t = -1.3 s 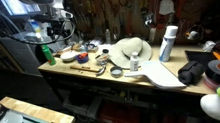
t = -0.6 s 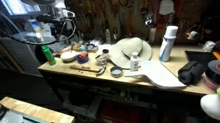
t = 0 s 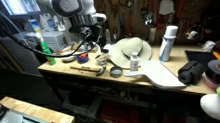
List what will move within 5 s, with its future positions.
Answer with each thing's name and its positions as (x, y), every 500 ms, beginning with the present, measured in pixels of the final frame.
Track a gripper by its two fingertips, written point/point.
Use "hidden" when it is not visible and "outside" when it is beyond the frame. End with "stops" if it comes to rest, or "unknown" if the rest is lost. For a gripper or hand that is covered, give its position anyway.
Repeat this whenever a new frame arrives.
small round grey tin: (116, 72) (116, 72) (116, 72) (116, 72) (116, 72) (115, 68) (104, 54) (89, 47) (84, 46) (74, 44) (71, 46)
gripper: (103, 52)/(93, 49) (108, 56)/(100, 52) (113, 68)/(108, 61) (117, 76)/(116, 68) (118, 78)/(118, 75) (116, 74)/(116, 74) (109, 58)/(109, 58) (90, 51)/(90, 51) (90, 50)/(90, 50) (76, 46)/(75, 46) (74, 46)/(74, 46)

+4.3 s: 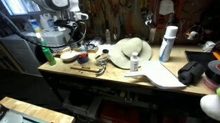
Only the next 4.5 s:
small round grey tin: (75, 44) (72, 46) (69, 47) (68, 50) (67, 52) (68, 54) (69, 54) stops
gripper: (80, 46)/(80, 46) (74, 47)/(74, 47) (75, 47)/(74, 47) (74, 50)/(74, 50) (72, 52)/(72, 52) (74, 52)/(73, 53) (74, 52)/(74, 53) (73, 54)/(73, 54) (74, 54)/(70, 55) (80, 44)/(72, 46)

